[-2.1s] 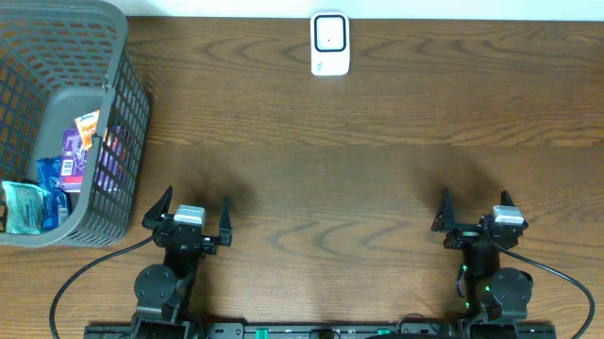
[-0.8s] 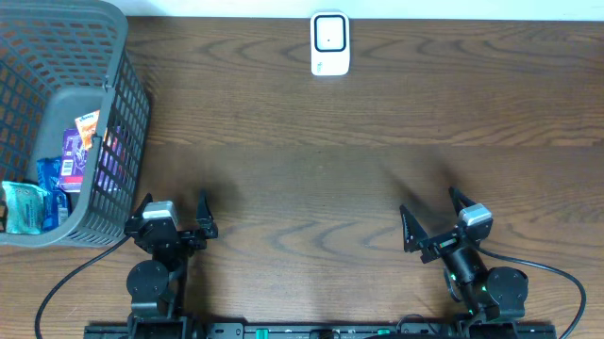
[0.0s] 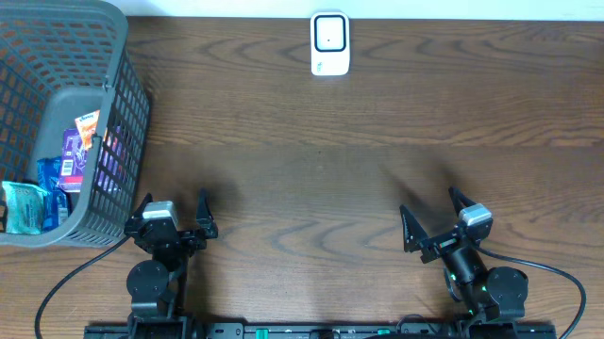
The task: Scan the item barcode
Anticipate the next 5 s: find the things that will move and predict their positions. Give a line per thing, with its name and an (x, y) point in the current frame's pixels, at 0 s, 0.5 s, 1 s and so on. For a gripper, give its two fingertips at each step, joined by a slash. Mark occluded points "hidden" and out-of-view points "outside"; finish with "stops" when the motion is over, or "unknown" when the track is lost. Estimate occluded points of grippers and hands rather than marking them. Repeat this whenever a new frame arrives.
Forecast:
left gripper: (149, 194)/(203, 189) (149, 192)/(203, 189) (153, 158)/(213, 178) (227, 60)/(266, 112) (170, 51)/(201, 73) (108, 85)/(144, 102) (96, 98)/(131, 123) (88, 101)/(124, 129) stops

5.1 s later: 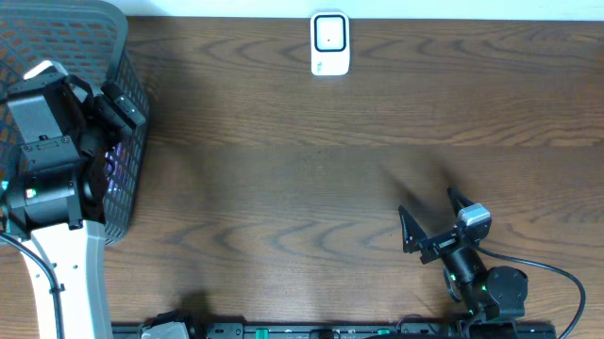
small orange tissue pack: hidden (91, 129) (91, 129) (91, 129) hidden hidden hidden (148, 92) (304, 110) (351, 134) (344, 148)
left gripper: (87, 98)/(125, 126) (52, 68)/(94, 98) (41, 84)/(73, 106) (42, 97)/(66, 114) (64, 112)/(84, 128) (70, 117)/(88, 132) (57, 99)/(73, 113) (137, 94)/(145, 108) (293, 109)/(297, 123) (340, 116)/(356, 130) (278, 96)/(308, 112)

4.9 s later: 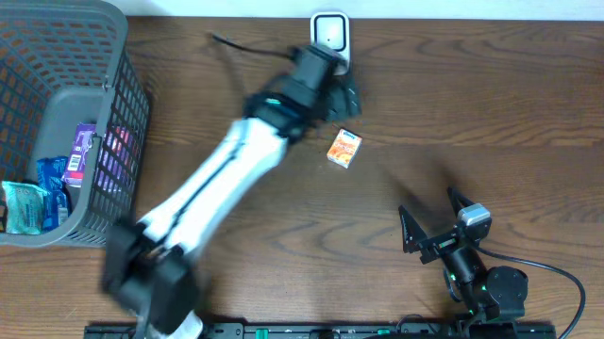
purple square packet: (96, 158) (96, 158) (96, 158) (96, 158) (96, 158) (96, 158) (96, 158) (96, 159) (96, 160) (75, 124) (91, 93)
left gripper: (323, 96)/(354, 113) (99, 95)/(125, 110) (57, 117)/(81, 134) (70, 131)/(90, 145) (60, 121)/(82, 137) (9, 109)/(31, 124) (51, 127)/(74, 141) (68, 148)/(88, 155) (75, 154)/(87, 160) (57, 130)/(69, 138) (69, 110)/(83, 120)

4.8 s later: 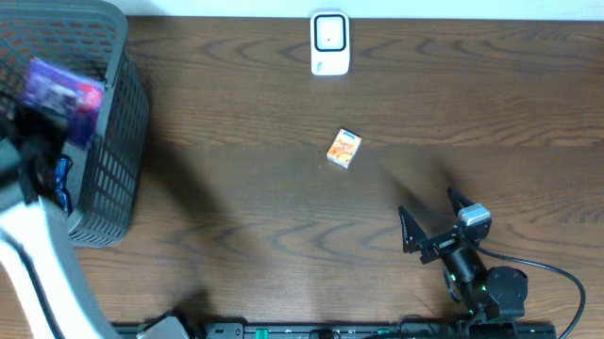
small orange tissue pack: (344, 148) (344, 148) (344, 148) (347, 149) (367, 154) (381, 157) stops
purple square packet: (62, 102) (133, 80) (277, 112) (300, 135) (322, 142) (332, 141) stops
left gripper: (45, 115)/(59, 124) (106, 102)/(121, 113) (255, 110)/(261, 122) (288, 127)/(292, 139) (310, 134)/(314, 144) (315, 130)/(328, 142) (234, 103)/(256, 122) (90, 98)/(112, 118) (39, 133)/(62, 149) (51, 169)/(74, 181) (53, 182)/(70, 189)

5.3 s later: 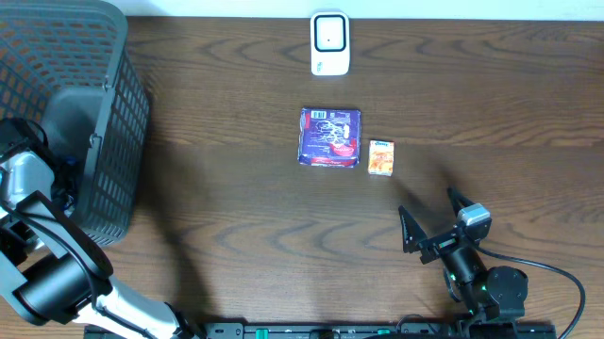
blue snack wrapper: (59, 190) (42, 98) (166, 34) (265, 79) (272, 110) (277, 130) stops
teal wipes packet: hidden (43, 203) (43, 203) (43, 203) (43, 203) (43, 203) hidden (43, 203) hidden hidden (111, 72)
left gripper: (56, 183)/(67, 188) (31, 108)/(45, 114) (156, 38)/(164, 58) (253, 84)/(266, 94) (257, 95)/(278, 107) (194, 91)/(223, 109) (33, 83)/(69, 111) (24, 165)/(52, 181) (37, 184)/(64, 196) (32, 150)/(49, 160) (100, 77)/(114, 91)

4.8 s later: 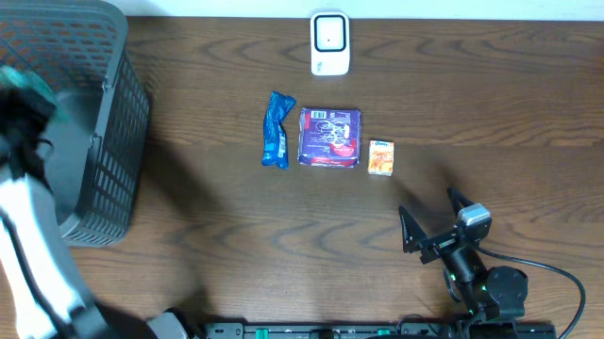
teal wipes packet: (31, 93) (231, 40) hidden (297, 112) stops
left gripper: (19, 95)/(36, 106) (223, 49)/(230, 68) (262, 90)/(279, 103) (275, 126)/(305, 137) (252, 167)/(283, 177) (247, 176)/(278, 186) stops
right gripper: (400, 206)/(449, 187) (400, 206)/(449, 187) (400, 206)/(449, 187) (400, 206)/(449, 187) (400, 206)/(449, 187) (409, 211)/(433, 188) (418, 198)/(420, 166) (401, 152)/(397, 129) (385, 157)/(382, 142) (387, 163)/(386, 150) (391, 162)/(392, 148)

